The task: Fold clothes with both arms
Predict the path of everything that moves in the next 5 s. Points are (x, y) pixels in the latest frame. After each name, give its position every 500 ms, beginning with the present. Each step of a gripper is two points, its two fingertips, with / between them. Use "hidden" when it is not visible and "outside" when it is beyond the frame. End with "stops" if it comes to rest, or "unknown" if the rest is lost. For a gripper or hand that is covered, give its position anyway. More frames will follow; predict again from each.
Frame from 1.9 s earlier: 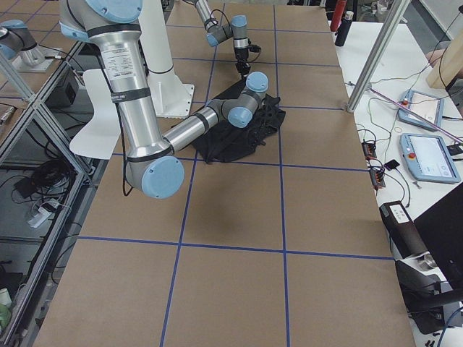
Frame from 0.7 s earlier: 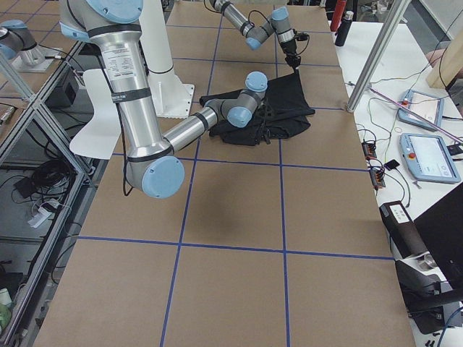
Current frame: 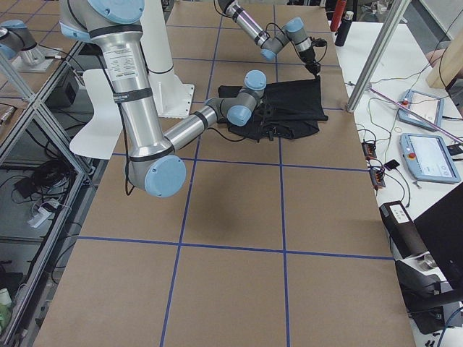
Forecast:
robot's left gripper: (317, 79)/(317, 79) (317, 79)/(318, 79) (304, 69)/(308, 70) (294, 63)/(298, 64) stops
robot's right gripper: (254, 114)/(243, 127) (258, 108)/(248, 122) (249, 103)/(242, 116) (237, 104)/(236, 116) (233, 112)/(235, 118) (232, 114)/(234, 119) (232, 118)/(232, 118) (232, 115)/(232, 115) (229, 113)/(231, 118) stops

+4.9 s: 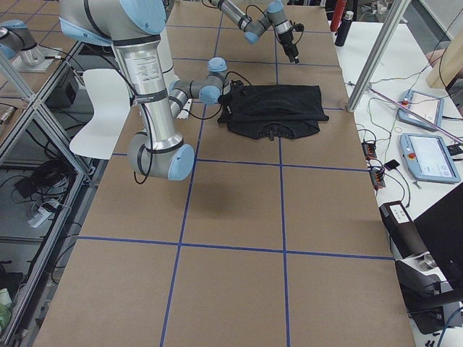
robot's right gripper: (228, 116)/(230, 119) (228, 117)/(229, 119) (229, 118)/(229, 118) (230, 124)/(230, 124) (226, 128)/(226, 128) (225, 123)/(227, 129) (223, 113)/(228, 124) (226, 118)/(228, 120) (227, 119)/(229, 120) stops

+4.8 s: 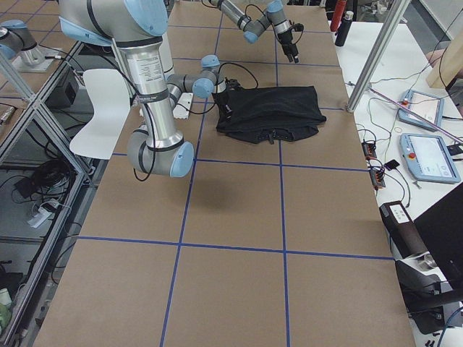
robot's right gripper: (227, 120)/(228, 121) (228, 121)/(228, 121) (229, 120)/(229, 120) (227, 119)/(230, 123) (227, 120)/(230, 123) (228, 122)/(228, 122) (231, 122)/(231, 122) (227, 130)/(227, 130) (224, 132)/(224, 132) (222, 127)/(225, 132) (224, 126)/(222, 132)

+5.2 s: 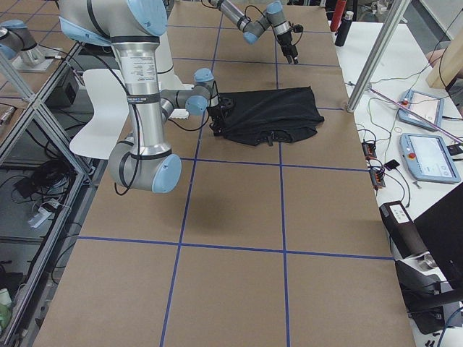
robot's left gripper: (290, 63)/(295, 64) (289, 63)/(295, 64) (289, 63)/(295, 64) (289, 63)/(295, 64) (289, 63)/(295, 64) (289, 63)/(295, 64) (289, 63)/(295, 64) (288, 63)/(294, 63) (268, 65)/(275, 63) (237, 77)/(245, 75) (217, 86)/(225, 86)

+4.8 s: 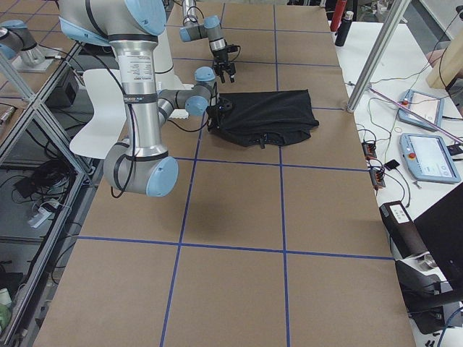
black T-shirt: (263, 118) (263, 118) (263, 118) (263, 118) (263, 118) (262, 118) (258, 117) (254, 115) (251, 114) (255, 114) (259, 113)
robot's left gripper: (223, 83)/(231, 83) (214, 88)/(222, 88) (211, 90)/(218, 91) (210, 91)/(217, 92) (209, 93)/(216, 94) (208, 95)/(214, 96) (211, 95)/(211, 95) (211, 88)/(211, 88) (205, 70)/(205, 70) (218, 64)/(218, 64) (245, 64)/(245, 64)
robot's right gripper: (220, 129)/(219, 130) (219, 129)/(219, 129) (219, 129)/(219, 129) (219, 129)/(219, 129) (219, 129)/(219, 129) (219, 129)/(219, 130) (219, 129)/(219, 130) (218, 127)/(218, 128) (205, 119)/(205, 120) (216, 110)/(215, 110) (245, 108)/(244, 109)

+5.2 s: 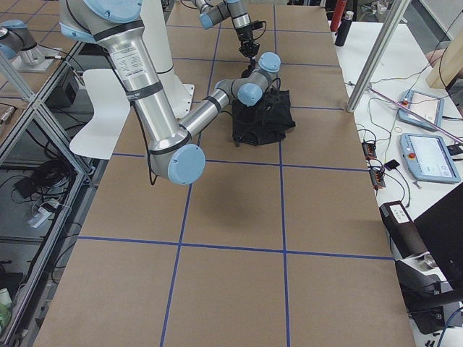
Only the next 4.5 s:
black T-shirt: (260, 113) (266, 111) (268, 112) stops
robot's left gripper: (253, 65)/(254, 65) (269, 70)/(269, 70) (282, 79)/(282, 79) (296, 78)/(304, 78) (295, 68)/(305, 68) (283, 46)/(284, 49) (279, 18)/(274, 24) outside/(270, 4) outside outside
robot's right gripper: (254, 110)/(253, 110) (266, 111)/(265, 112) (278, 117)/(278, 118) (301, 118)/(293, 125) (308, 117)/(298, 128) (309, 138)/(304, 155) (307, 170)/(308, 190) (297, 194)/(301, 217) (278, 203)/(281, 227) (271, 203)/(274, 225)

